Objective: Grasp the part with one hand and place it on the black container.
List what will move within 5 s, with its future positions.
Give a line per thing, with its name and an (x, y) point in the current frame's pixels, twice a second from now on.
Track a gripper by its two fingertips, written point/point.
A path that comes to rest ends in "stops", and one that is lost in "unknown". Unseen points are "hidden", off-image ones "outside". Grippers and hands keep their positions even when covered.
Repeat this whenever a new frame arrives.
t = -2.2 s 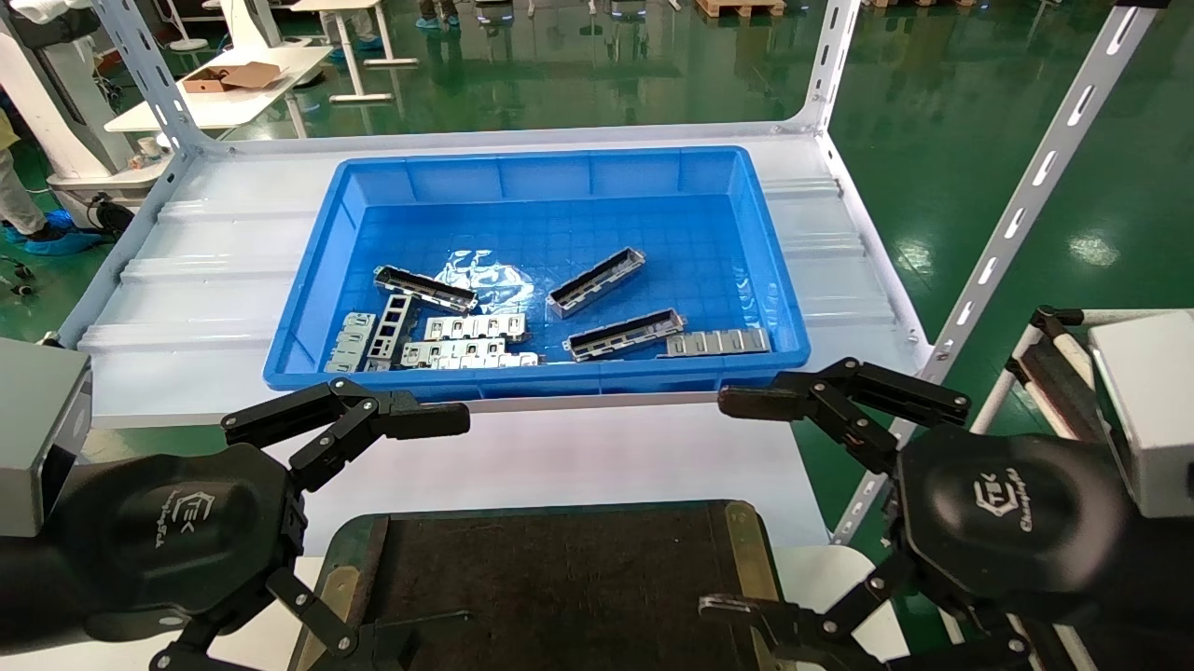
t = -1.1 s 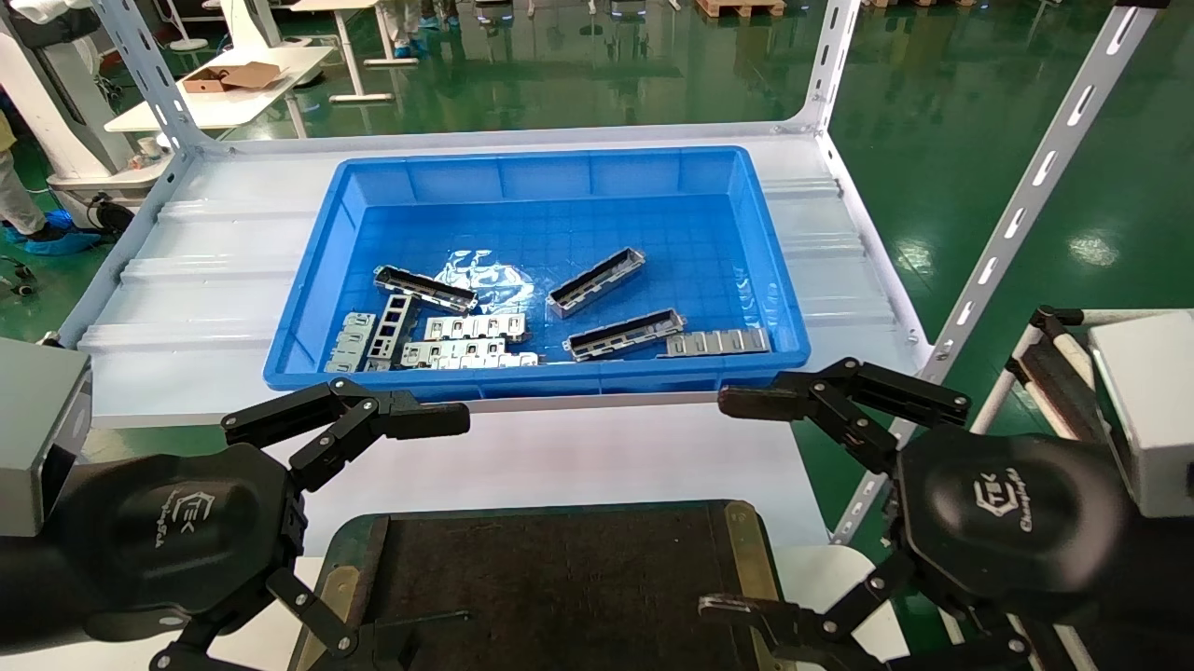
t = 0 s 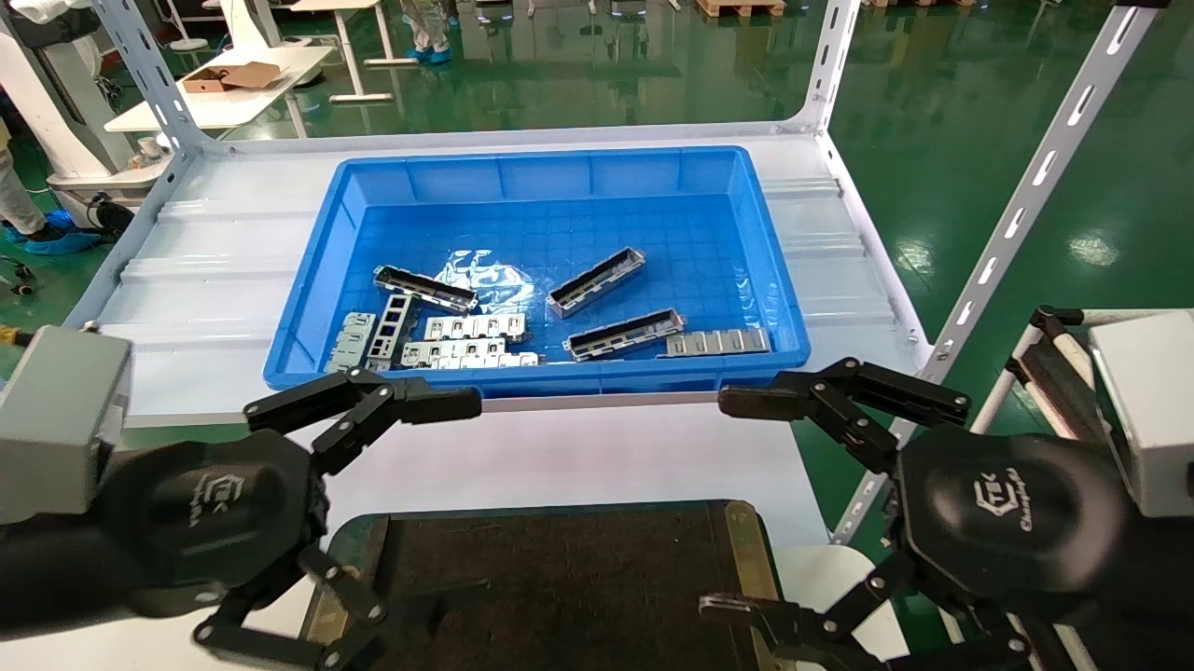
silver metal bracket: (597, 281) (597, 281) (597, 281) (597, 281) (597, 281) (597, 281) (597, 281) (593, 279) (604, 264) (627, 242) (645, 248)
robot's left gripper: (484, 548)/(470, 406) (548, 425)/(514, 326) (592, 333)/(549, 263) (611, 292)/(566, 238) (601, 289)/(554, 241) (595, 294)/(547, 250) (591, 301)/(547, 264) (581, 298)/(553, 274) (574, 287)/(560, 276) (591, 237)/(579, 225) (609, 260)/(598, 244)
robot's right gripper: (779, 589)/(781, 428) (779, 589)/(781, 428) (779, 589)/(781, 428) (779, 589)/(781, 428) (779, 589)/(781, 428) (779, 589)/(781, 428) (775, 583)/(777, 431) (759, 556)/(763, 448) (748, 519)/(750, 476) (747, 502)/(747, 492) (747, 501)/(747, 493)

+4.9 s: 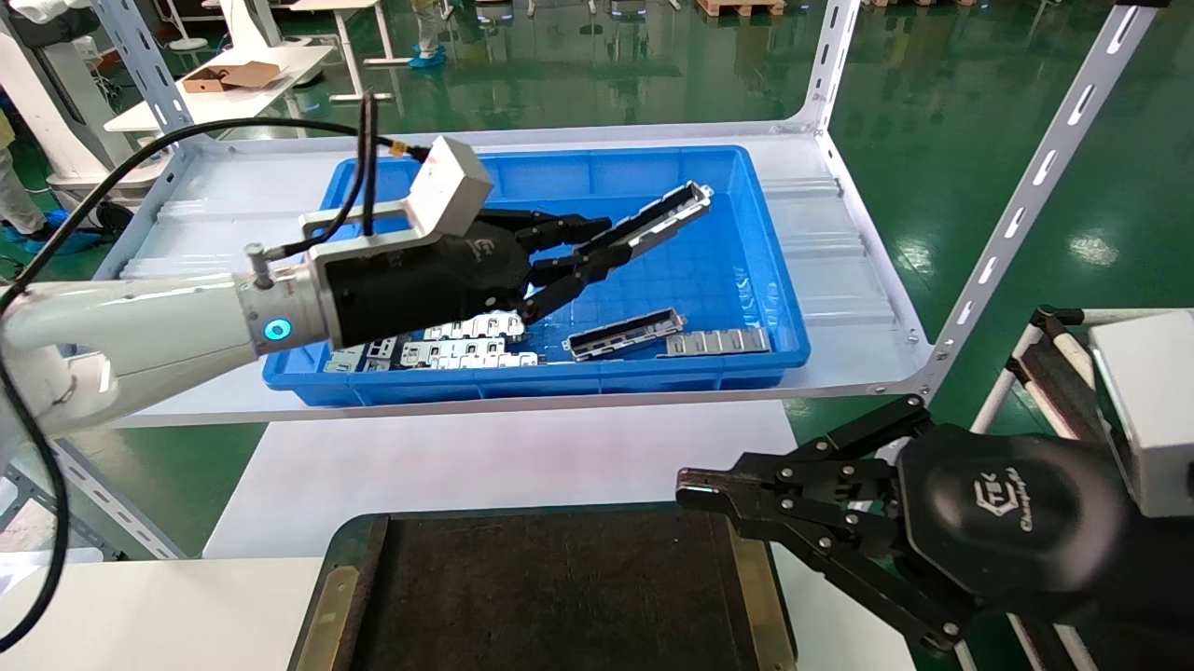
silver metal bracket: (645, 224) (643, 344) (640, 465) (622, 564) (583, 571) (568, 557) (574, 559) (566, 563) (563, 568) (563, 575) (563, 582)
robot's left gripper: (608, 249)/(598, 233) (612, 337)/(603, 318) (615, 486)/(606, 464) (593, 589)/(582, 570) (572, 589)/(558, 580) (566, 574)/(551, 571) (572, 577)/(555, 576) (564, 580)/(548, 580) (563, 589)/(547, 589) (564, 594)/(547, 594) (562, 599)/(544, 599)

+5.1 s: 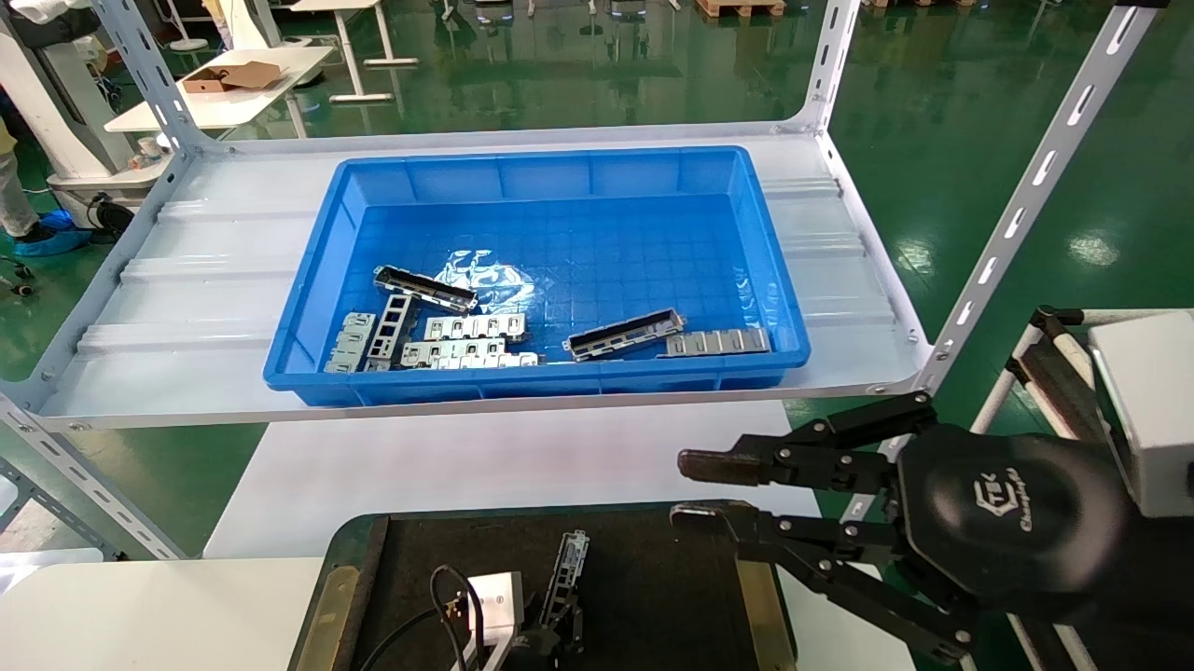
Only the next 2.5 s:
robot's left gripper: (563, 597)/(543, 598) (581, 559)/(541, 556) (616, 536)/(560, 515) (604, 564)/(551, 511) (536, 593)/(495, 517) (477, 604)/(444, 516)
robot's right gripper: (747, 506)/(748, 488) (752, 536)/(755, 462) (768, 572)/(771, 438) (779, 588)/(781, 428) stops

